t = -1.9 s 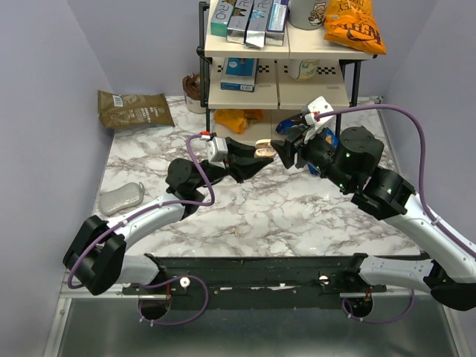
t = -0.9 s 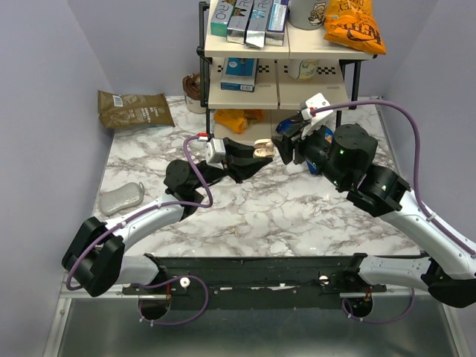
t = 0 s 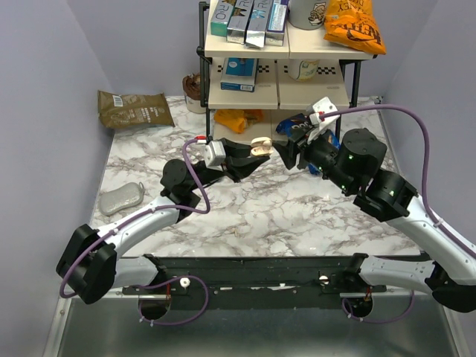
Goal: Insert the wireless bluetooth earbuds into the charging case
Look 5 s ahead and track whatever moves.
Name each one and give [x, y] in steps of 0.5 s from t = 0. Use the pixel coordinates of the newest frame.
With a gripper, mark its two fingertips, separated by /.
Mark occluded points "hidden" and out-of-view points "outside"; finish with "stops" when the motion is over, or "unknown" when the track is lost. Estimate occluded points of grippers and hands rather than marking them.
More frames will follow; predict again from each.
robot's right gripper: [273, 141]/[289, 130] [268, 140]/[283, 129] [265, 141]/[280, 129] [267, 140]/[283, 128] [273, 138]/[289, 126] [271, 130]/[287, 118] [267, 132]/[282, 121] [266, 135]/[281, 123] [268, 138]/[283, 126] [269, 144]/[284, 132] [274, 144]/[289, 132]

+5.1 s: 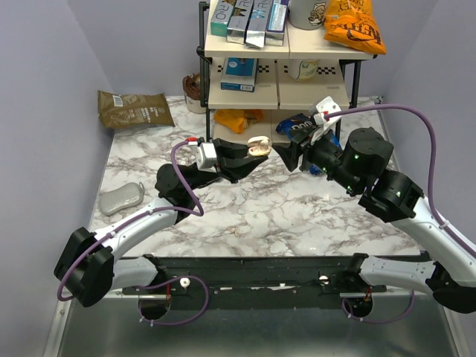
beige charging case: [259, 146] [258, 146] [260, 149] [260, 150] [260, 153] [260, 156] [256, 161] [255, 163] stops
first beige earbud: [264, 144] [263, 146] [264, 149] [264, 150] [265, 153] [264, 155] [260, 160] [259, 163] stops
robot's left gripper: [265, 148]/[267, 155] [265, 149]/[268, 156] [267, 153]/[269, 160] [267, 153]/[269, 161] [267, 156]/[268, 163] [266, 158]/[267, 165] [261, 163]/[263, 170] [261, 167]/[262, 174] stops
robot's right gripper: [274, 143]/[289, 131] [269, 140]/[284, 128] [266, 144]/[280, 130] [271, 142]/[288, 128] [276, 138]/[294, 124] [278, 143]/[295, 128] [272, 154]/[286, 139] [267, 155]/[281, 141] [267, 154]/[281, 140] [267, 159]/[279, 144] [264, 162]/[275, 146]

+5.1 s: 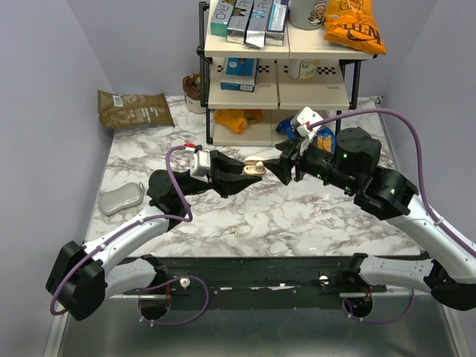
robot's right gripper: [263, 161]/[275, 146] [265, 159]/[277, 144] [274, 159]/[287, 144] [258, 157]/[269, 144] [257, 159]/[268, 148] [256, 161]/[266, 152] [259, 158]/[265, 152] [262, 154]/[264, 153] [262, 154]/[264, 153] [264, 152]/[266, 151] [272, 144]/[274, 143]

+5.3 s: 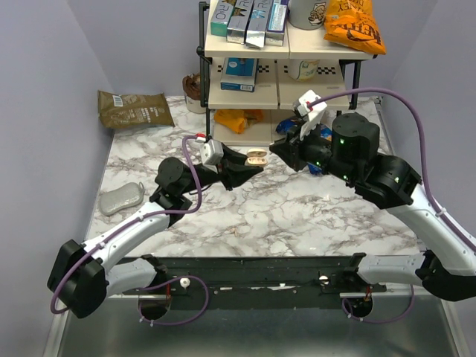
beige charging case: [257, 158] [257, 153] [257, 149] [257, 148] [257, 148] [257, 148] [256, 147] [251, 145] [240, 150] [226, 162] [223, 167]
first beige earbud: [260, 161] [260, 157] [260, 153] [260, 153] [260, 152] [260, 152] [259, 151] [254, 148] [243, 152] [230, 164] [227, 170]
robot's left gripper: [261, 161]/[263, 167] [264, 158]/[266, 164] [266, 152]/[267, 158] [266, 150]/[268, 157] [266, 151]/[268, 158] [266, 151]/[268, 158] [266, 151]/[268, 158] [265, 149]/[267, 155] [244, 153]/[248, 158] [230, 167]/[234, 171] [229, 170]/[233, 174]
robot's right gripper: [272, 145]/[273, 144] [260, 147]/[261, 146] [256, 142]/[258, 140] [254, 140]/[256, 138] [254, 143]/[256, 141] [254, 145]/[256, 143] [252, 147]/[261, 136] [254, 143]/[266, 131] [296, 158]/[310, 154] [279, 210]/[292, 207] [277, 219]/[288, 217]

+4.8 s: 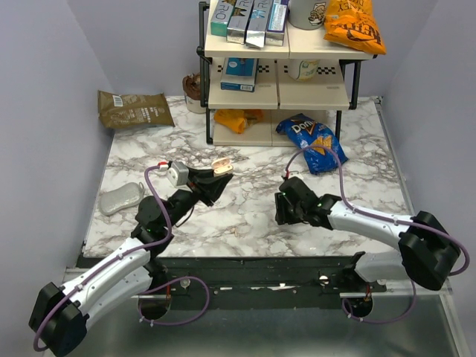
robot's right gripper: [277, 217]/[289, 216] [281, 219]/[284, 219] [259, 205]/[262, 203] [255, 219]/[258, 214] [255, 210]/[263, 201] [261, 221]/[261, 221] [259, 221]/[259, 221] [259, 212]/[259, 212] [264, 206]/[269, 205] [252, 203]/[262, 197] [253, 212]/[262, 205]

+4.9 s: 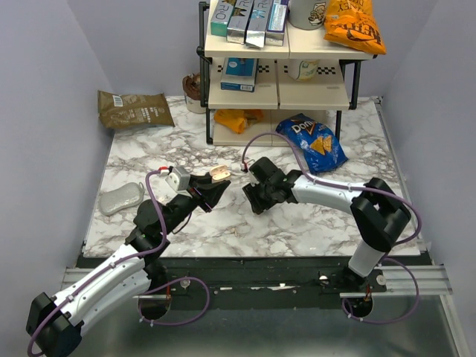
beige charging case: [220, 174] [220, 174] [220, 174] [220, 174] [220, 174] [220, 174] [220, 174] [220, 174] [222, 169] [233, 155] [250, 152]
first beige earbud: [224, 176] [224, 176] [224, 176] [224, 176] [224, 176] [224, 176] [224, 176] [224, 176] [226, 171] [237, 157] [254, 154]
robot's left gripper: [226, 176]/[230, 180] [226, 176]/[230, 180] [225, 176]/[230, 180] [225, 176]/[229, 180] [225, 176]/[229, 180] [225, 176]/[230, 180] [225, 176]/[229, 180] [226, 177]/[230, 181] [226, 174]/[230, 178] [235, 155]/[240, 159] [259, 152]/[263, 157]
robot's right gripper: [253, 211]/[263, 204] [252, 215]/[261, 208] [251, 213]/[258, 208] [253, 211]/[256, 209] [249, 212]/[258, 208] [251, 213]/[259, 209] [253, 212]/[258, 210] [254, 212]/[257, 211] [258, 185]/[262, 183] [273, 155]/[277, 153] [271, 152]/[275, 149]

